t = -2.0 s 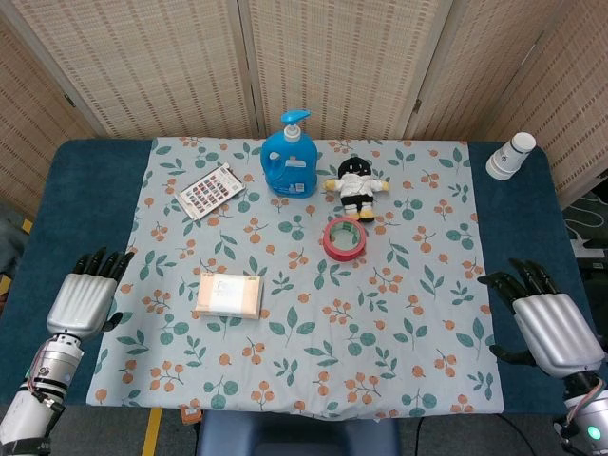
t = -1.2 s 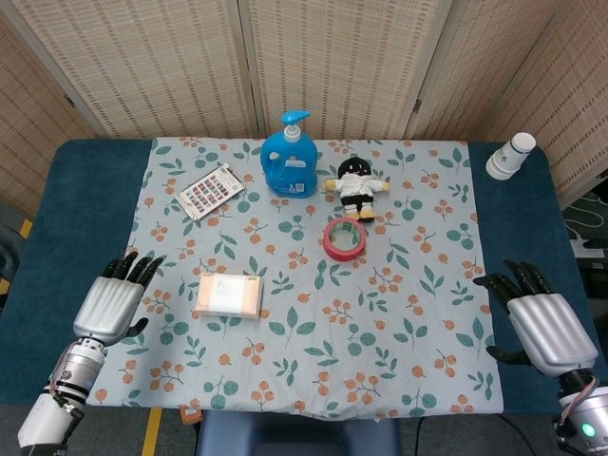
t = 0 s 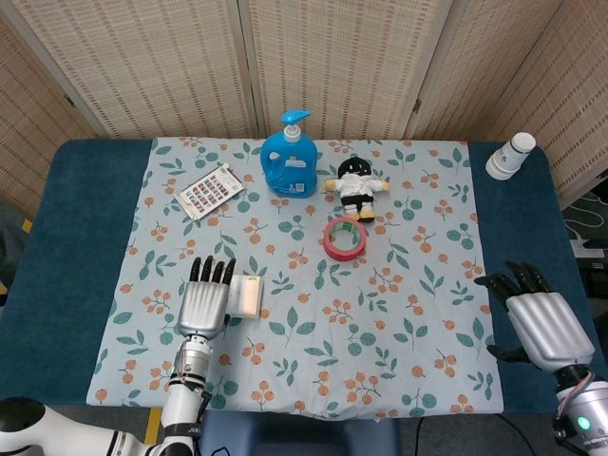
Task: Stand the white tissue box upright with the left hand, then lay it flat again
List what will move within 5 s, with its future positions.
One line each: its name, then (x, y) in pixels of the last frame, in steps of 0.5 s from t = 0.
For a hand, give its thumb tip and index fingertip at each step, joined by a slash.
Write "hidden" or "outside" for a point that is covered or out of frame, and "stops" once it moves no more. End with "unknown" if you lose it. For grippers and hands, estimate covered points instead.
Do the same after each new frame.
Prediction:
white tissue box: (229, 295) (229, 295) (229, 295) (229, 295) (229, 295) (232, 293) (252, 276) (254, 257) (236, 248) (232, 249) (227, 255)
left robot hand: (229, 314)/(234, 259) (239, 321)/(244, 266) (245, 320)/(254, 267) (248, 318)/(260, 269) (247, 317)/(257, 271) (251, 313)/(259, 271) (268, 297)/(269, 253) (269, 277)/(256, 234) (247, 261)/(223, 225) (240, 260)/(212, 227) (234, 266)/(207, 235)

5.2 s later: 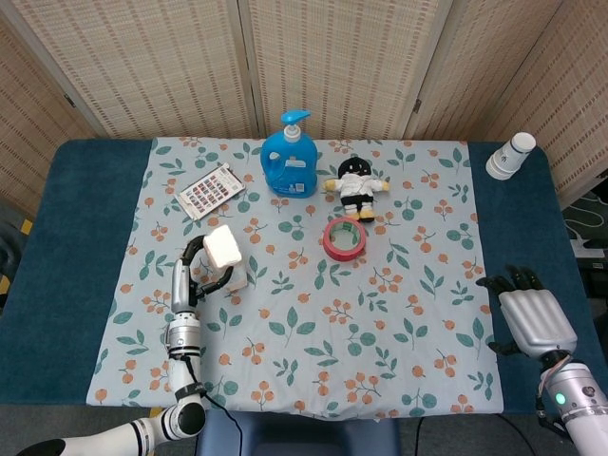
white tissue box: (225, 257) (224, 266) stops
left robot hand: (232, 268)/(205, 237) (231, 276)/(206, 245) (228, 281)/(205, 245) (227, 287)/(194, 240) (210, 290)/(175, 240) (176, 288)/(141, 235) (173, 287)/(153, 226) (208, 296)/(207, 228) (231, 300)/(232, 233) (236, 296)/(232, 234) (235, 290)/(226, 230)
right robot hand: (488, 344)/(476, 282) (487, 345)/(475, 283) (487, 345)/(475, 283) (485, 346)/(472, 284) (480, 347)/(465, 285) (476, 350)/(460, 286) (476, 348)/(461, 284) (479, 344)/(464, 279) (483, 340)/(470, 273) (488, 335)/(477, 268) (489, 336)/(477, 268)

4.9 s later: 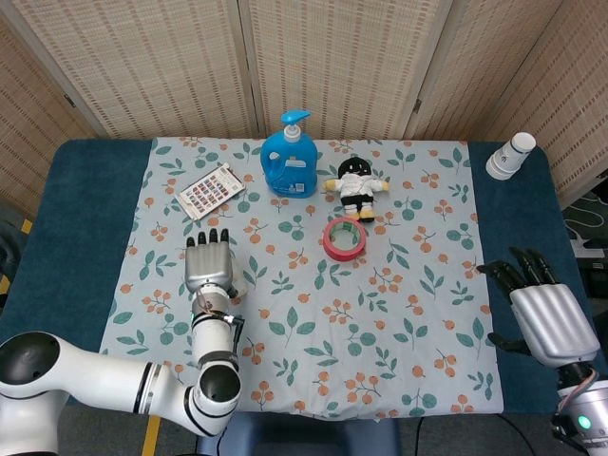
white tissue box: (222, 270) (222, 270) (222, 270) (222, 270) (222, 270) (227, 268) (248, 258) (272, 247) (269, 258) (259, 272) (255, 275)
left robot hand: (235, 291)/(226, 230) (237, 289)/(224, 230) (240, 289)/(229, 231) (238, 287)/(227, 231) (232, 284)/(223, 235) (234, 281)/(227, 240) (251, 273)/(243, 229) (264, 265)/(256, 224) (257, 279)/(249, 240) (248, 291)/(239, 254) (245, 293)/(236, 259)

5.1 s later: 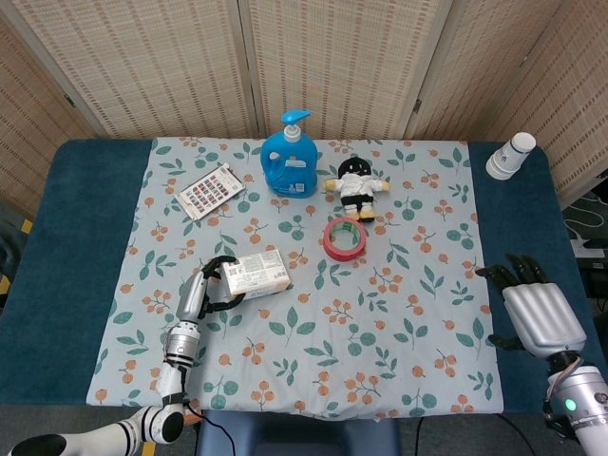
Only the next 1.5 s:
left robot hand: (244, 294)/(236, 259) (247, 303)/(230, 251) (242, 304)/(227, 245) (226, 294)/(210, 233)

